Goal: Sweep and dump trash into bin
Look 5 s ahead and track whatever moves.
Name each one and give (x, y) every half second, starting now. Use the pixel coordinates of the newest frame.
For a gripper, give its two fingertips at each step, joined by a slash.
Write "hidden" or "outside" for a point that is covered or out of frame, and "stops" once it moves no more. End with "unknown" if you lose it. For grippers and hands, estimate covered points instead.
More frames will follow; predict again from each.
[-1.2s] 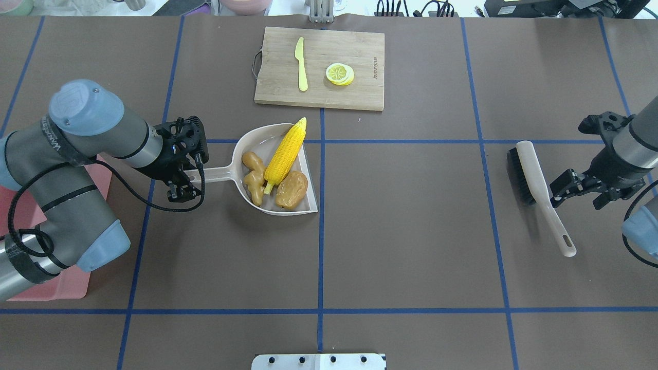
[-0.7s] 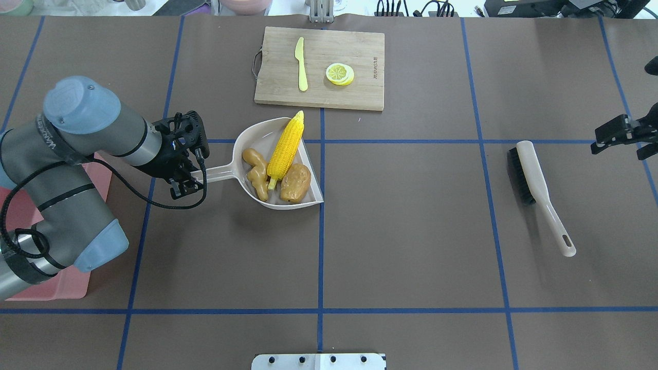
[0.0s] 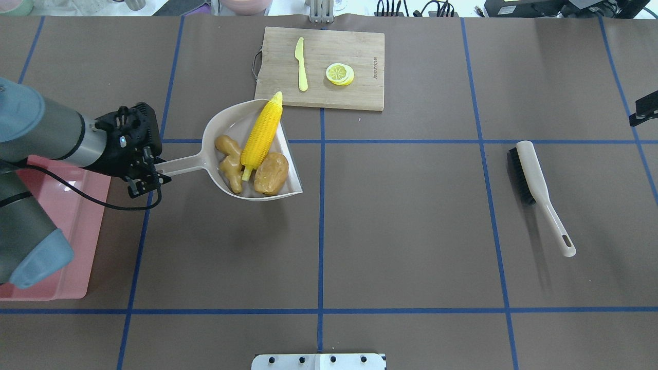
beige dustpan: (242, 153) (133, 141) (11, 171) (0, 226) hidden hidden (0, 236) (30, 232) (89, 225) (141, 222) (188, 223)
yellow corn cob: (262, 135) (151, 123) (16, 143) hidden hidden (19, 231) (44, 236) (55, 239) stops
brown potato: (271, 173) (165, 162) (33, 191) (0, 242) hidden (46, 243) (65, 214) (74, 200) stops
tan ginger root: (229, 162) (122, 158) (0, 190) hidden hidden hidden (39, 263) (39, 263) (37, 264) hidden hidden
robot's left gripper: (164, 167)/(167, 180) (42, 168)/(47, 182) outside outside outside outside outside outside outside (101, 205)/(97, 221) (164, 213)/(160, 227)
robot's right gripper: (634, 123)/outside outside outside outside outside outside outside outside outside stops

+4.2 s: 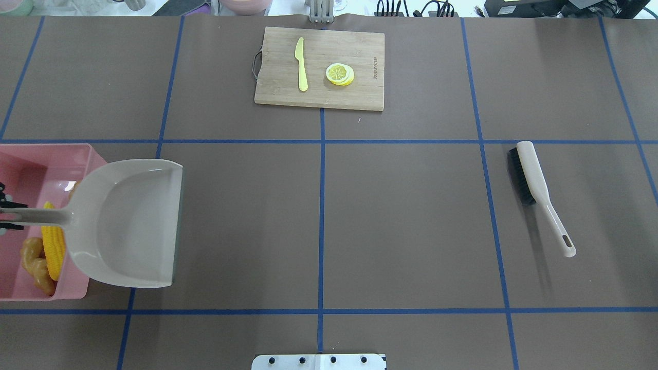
beige dustpan: (111, 222) (158, 223) (205, 223) (251, 224) stops
robot's left gripper: (28, 208)/(24, 225) (132, 205)/(128, 220) (174, 215)/(171, 229) (184, 213)/(181, 227) (186, 207)/(181, 227) (161, 179)/(154, 221) (12, 154)/(20, 194) outside outside outside outside

